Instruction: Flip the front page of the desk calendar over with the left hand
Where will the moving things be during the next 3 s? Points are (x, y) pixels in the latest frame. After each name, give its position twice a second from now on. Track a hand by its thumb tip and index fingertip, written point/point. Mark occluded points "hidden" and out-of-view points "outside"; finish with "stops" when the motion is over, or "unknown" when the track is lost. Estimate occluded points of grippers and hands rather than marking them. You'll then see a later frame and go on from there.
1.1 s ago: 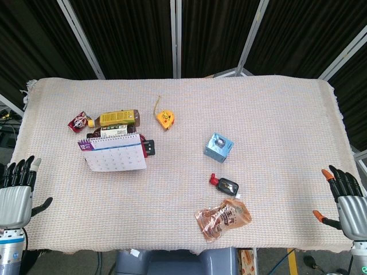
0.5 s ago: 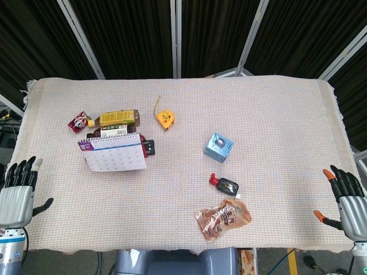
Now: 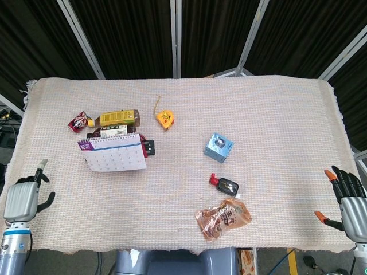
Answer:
spiral-bound desk calendar: (114, 152) (114, 152) (114, 153) (112, 146) (108, 131) (111, 135) (113, 145)
left robot hand: (53, 193)/(45, 160) (64, 183)/(71, 163) (81, 180)/(88, 162) (88, 168)/(90, 153) (86, 159)/(84, 135) (83, 166)/(80, 128) (80, 171)/(79, 133)

